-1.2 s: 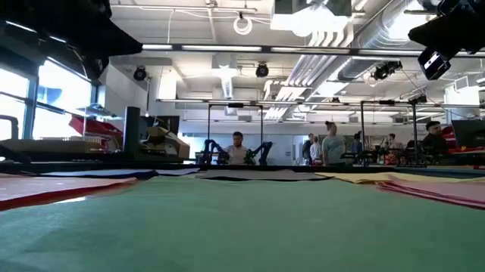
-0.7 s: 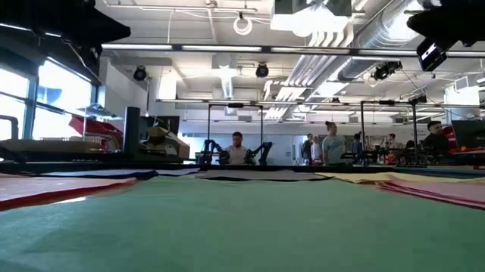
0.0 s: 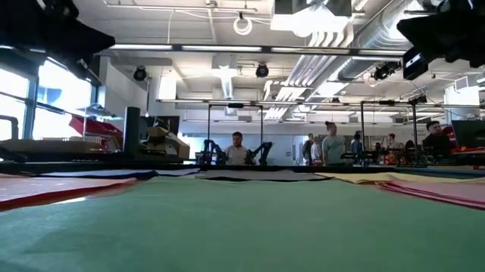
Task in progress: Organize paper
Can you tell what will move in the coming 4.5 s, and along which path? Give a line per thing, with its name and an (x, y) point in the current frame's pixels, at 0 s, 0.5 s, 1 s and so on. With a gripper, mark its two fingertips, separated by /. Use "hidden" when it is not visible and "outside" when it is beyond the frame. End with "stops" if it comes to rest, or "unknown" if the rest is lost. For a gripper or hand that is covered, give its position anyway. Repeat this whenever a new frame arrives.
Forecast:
left gripper: (114, 42)/(114, 39) (121, 57)/(121, 54) (111, 54)/(111, 51) (113, 60)/(113, 57) (114, 64)/(114, 61) stops
right gripper: (397, 27)/(398, 23) (386, 46)/(387, 42) (386, 61)/(386, 57) stops

